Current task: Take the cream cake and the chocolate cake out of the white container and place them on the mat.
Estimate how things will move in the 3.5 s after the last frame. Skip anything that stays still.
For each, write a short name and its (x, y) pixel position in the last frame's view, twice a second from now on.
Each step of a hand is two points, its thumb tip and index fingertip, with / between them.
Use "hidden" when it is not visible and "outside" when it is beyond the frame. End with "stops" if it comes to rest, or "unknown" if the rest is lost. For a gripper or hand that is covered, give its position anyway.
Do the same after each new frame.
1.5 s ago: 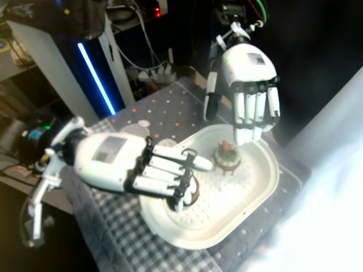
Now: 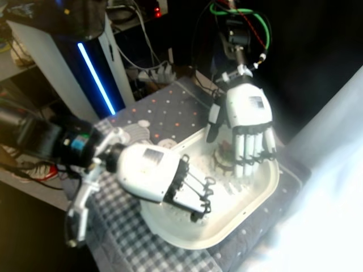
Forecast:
cream cake with strawberry: (227, 158) (227, 158) (226, 155) (228, 145) (220, 120) (197, 104) (185, 106) (176, 111)
brown chocolate cake: hidden hidden hidden hidden (161, 160) (141, 147) (132, 143) (126, 143)
left robot hand: (168, 177)/(216, 190) (170, 180)/(202, 192) (170, 181)/(193, 192) (166, 173)/(190, 179) (152, 154)/(176, 154) (131, 138)/(151, 138) (122, 135)/(140, 136) (116, 135)/(134, 137)
right robot hand: (210, 141)/(239, 176) (213, 147)/(235, 179) (217, 152)/(234, 167) (220, 141)/(236, 154) (211, 117)/(227, 128) (189, 102)/(201, 111) (178, 103)/(187, 114) (170, 109)/(178, 121)

